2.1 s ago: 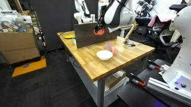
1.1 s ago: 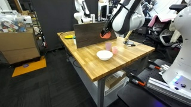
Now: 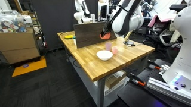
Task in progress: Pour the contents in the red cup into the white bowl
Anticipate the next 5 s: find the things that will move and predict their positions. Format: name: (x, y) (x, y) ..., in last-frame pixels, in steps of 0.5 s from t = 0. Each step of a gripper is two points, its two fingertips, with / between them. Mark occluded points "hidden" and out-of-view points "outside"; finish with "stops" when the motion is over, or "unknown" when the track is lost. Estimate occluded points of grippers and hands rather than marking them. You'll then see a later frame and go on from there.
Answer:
red cup: (105, 35) (104, 35) (103, 36) (103, 36) (102, 35) (100, 34) (98, 33) (100, 35) (103, 35) stops
gripper: (107, 33)/(102, 36) (106, 33)/(101, 36) (105, 33)/(100, 37) (105, 34)/(100, 37) (105, 34)/(100, 37) (105, 34)/(99, 37) (100, 30)/(94, 34) (102, 32)/(96, 36) (105, 33)/(99, 36) stops

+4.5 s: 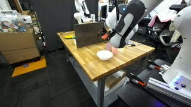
red cup: (103, 35) (103, 35) (103, 35) (104, 35) (104, 36) (105, 39) (105, 41) (106, 43) (106, 46) (107, 53) (110, 57)
gripper: (105, 32)/(99, 36) (105, 32)/(99, 36) (105, 32)/(99, 36) (105, 32)/(100, 36) (105, 33)/(100, 37) (107, 36)/(102, 41) (107, 39)/(103, 43) (107, 40)/(103, 45) (107, 41)/(103, 46) (107, 50)/(105, 55) (112, 56)/(112, 60)

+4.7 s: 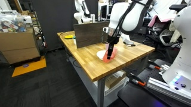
red cup: (109, 56) (111, 57) (113, 57) (112, 58) (108, 61) (104, 64) (99, 62) (97, 61) stops
gripper: (109, 53)/(108, 58) (115, 57)/(116, 60) (113, 54)/(114, 58) (113, 54)/(114, 57) (108, 59)/(109, 63) (99, 60)/(99, 64) (96, 59)/(96, 63) (96, 60)/(95, 64) (96, 60)/(95, 64) (108, 58)/(106, 61) (133, 53)/(129, 53)

